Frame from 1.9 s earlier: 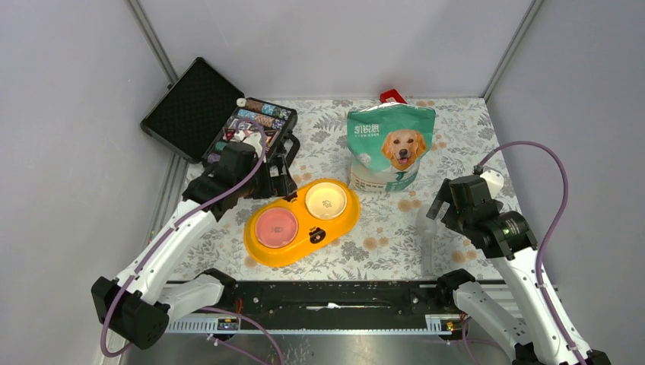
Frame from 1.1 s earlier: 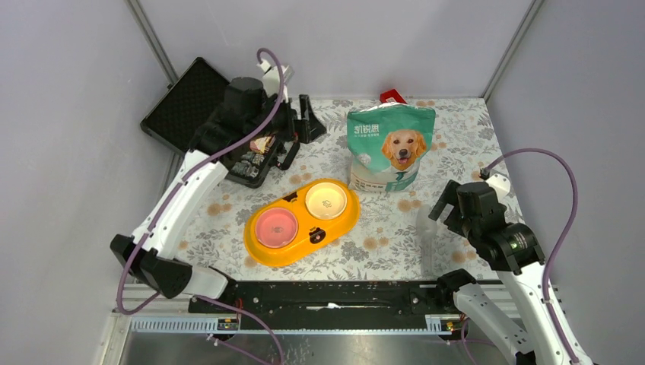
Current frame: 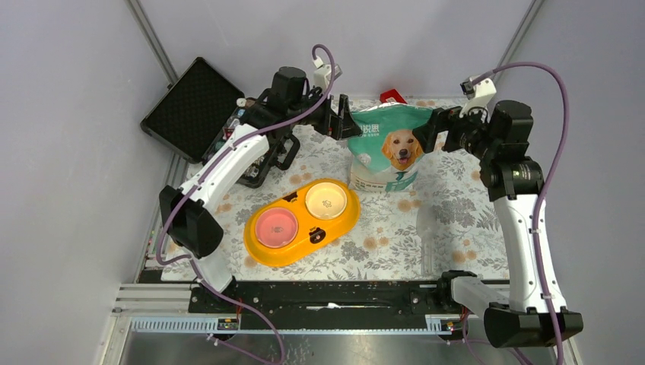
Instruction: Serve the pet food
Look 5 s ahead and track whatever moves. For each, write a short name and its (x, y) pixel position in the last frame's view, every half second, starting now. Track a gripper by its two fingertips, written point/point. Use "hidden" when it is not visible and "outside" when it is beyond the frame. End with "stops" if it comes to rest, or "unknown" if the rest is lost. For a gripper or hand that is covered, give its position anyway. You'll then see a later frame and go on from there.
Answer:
teal dog food bag: (389, 146) (389, 146) (392, 147) (396, 148) (398, 148) stops
robot's left gripper: (344, 124)/(361, 132) (355, 125)/(362, 127) (366, 125)/(367, 125) (394, 153)/(395, 154) (397, 152)/(397, 152) (374, 136)/(397, 144) (379, 136)/(401, 140) (391, 104)/(404, 102) (406, 114)/(409, 113) (410, 117)/(410, 117) (402, 120)/(410, 116)
robot's right gripper: (415, 130)/(444, 122) (411, 124)/(425, 118) (423, 115)/(423, 115) (420, 98)/(420, 98) (421, 96)/(421, 96) (421, 96)/(434, 97) (436, 101)/(454, 104) (434, 104)/(446, 111) (408, 110)/(418, 117) (409, 109)/(417, 116) (412, 111)/(412, 111)

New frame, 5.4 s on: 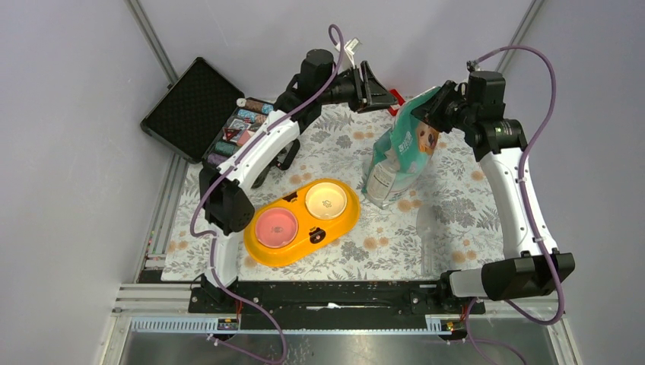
robot's left gripper: (392, 105)/(398, 101) (404, 110)/(408, 108) stops
robot's right gripper: (413, 111)/(416, 113) (412, 109)/(419, 114) (412, 108)/(420, 114) (410, 105)/(419, 113) (415, 109)/(415, 109) (418, 125)/(420, 127) (427, 130)/(432, 134) stops

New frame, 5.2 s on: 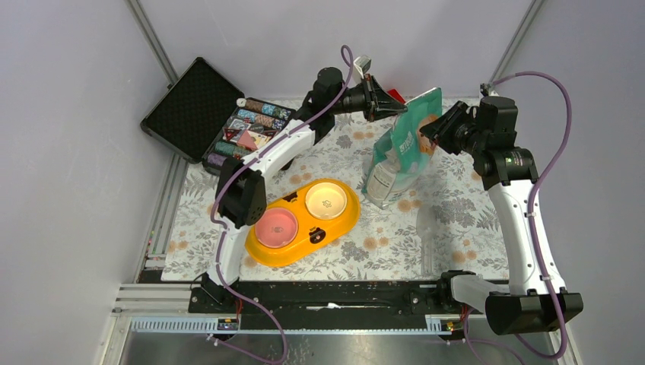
robot's left gripper: (406, 108)/(406, 108) (407, 108)/(407, 108) (407, 108)/(408, 108) (409, 109)/(409, 109) (408, 116)/(410, 110) (404, 117)/(407, 111) (402, 109)/(402, 109) (407, 110)/(407, 110) (410, 115)/(410, 114) (404, 121)/(407, 116) (407, 121)/(417, 113)
robot's right gripper: (422, 129)/(427, 132) (414, 109)/(423, 118) (410, 104)/(418, 112) (409, 104)/(415, 111) (411, 107)/(411, 107) (413, 113)/(413, 113) (411, 111)/(415, 115) (408, 107)/(415, 113) (416, 115)/(416, 115) stops

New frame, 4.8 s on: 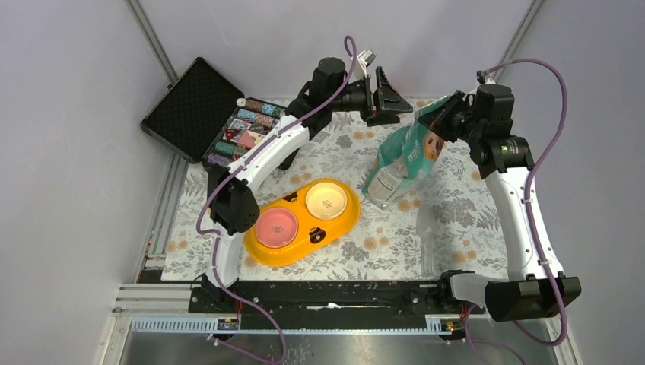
robot's left gripper: (401, 120)/(412, 109) (412, 121)/(419, 116) (413, 122)/(413, 122) (390, 109)/(390, 109) (400, 110)/(400, 110) (406, 114)/(406, 114) (407, 115)/(407, 115) (407, 116)/(407, 116) (403, 113)/(403, 113) (395, 112)/(395, 112) (390, 100)/(390, 100)
robot's right gripper: (420, 119)/(420, 119) (418, 118)/(418, 118) (418, 120)/(418, 120) (423, 130)/(423, 130) (413, 119)/(420, 124) (408, 111)/(415, 117) (407, 109)/(413, 115) (414, 114)/(414, 114) (423, 127)/(423, 127) (439, 132)/(439, 132) (440, 139)/(452, 143)

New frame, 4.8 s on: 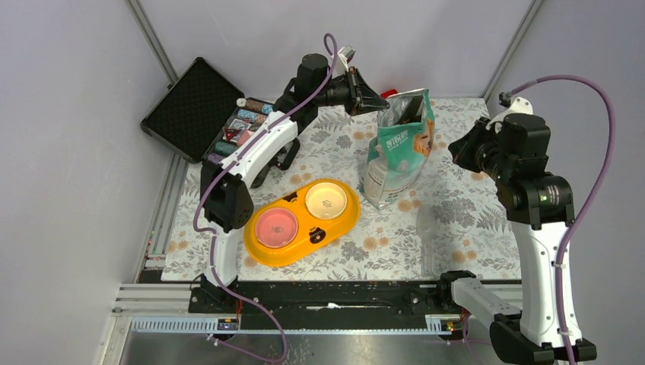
teal dog food bag: (400, 148) (402, 152) (407, 155) (413, 166) (419, 178) (417, 177) (415, 173) (413, 172) stops
robot's left gripper: (388, 104)/(388, 104) (397, 105)/(397, 105) (401, 107)/(401, 107) (417, 114)/(418, 114) (427, 107)/(427, 107) (417, 113)/(417, 113) (400, 130)/(416, 128) (405, 140)/(424, 146) (410, 136)/(422, 139) (415, 138)/(415, 138) (417, 139)/(417, 139)
robot's right gripper: (451, 145)/(451, 145) (425, 114)/(441, 121) (444, 133)/(444, 133) (460, 159)/(460, 159) (447, 148)/(465, 153) (423, 160)/(424, 160) (417, 152)/(418, 153) (414, 138)/(416, 138) (414, 139)/(416, 140) (434, 141)/(458, 146) (438, 155)/(466, 166)

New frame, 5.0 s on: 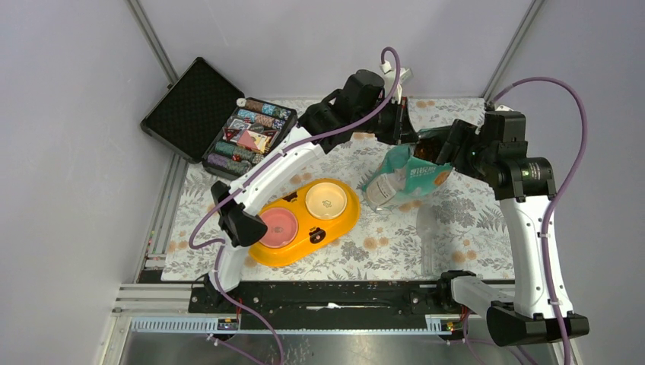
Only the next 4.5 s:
teal dog food bag: (413, 167) (415, 166) (415, 166) (410, 163) (400, 147) (391, 136) (394, 145) (397, 155) stops
robot's left gripper: (417, 139)/(417, 139) (406, 136)/(428, 142) (414, 136)/(435, 146) (414, 133)/(415, 133) (399, 98)/(399, 99) (394, 88)/(394, 89) (412, 126)/(412, 126) (411, 131)/(411, 131) stops
robot's right gripper: (438, 155)/(465, 165) (449, 159)/(449, 159) (447, 158)/(447, 158) (438, 151)/(438, 151) (420, 121)/(420, 121) (414, 119)/(414, 119) (422, 147)/(434, 154) (449, 189)/(467, 196) (424, 235)/(439, 249) (422, 246)/(439, 262)

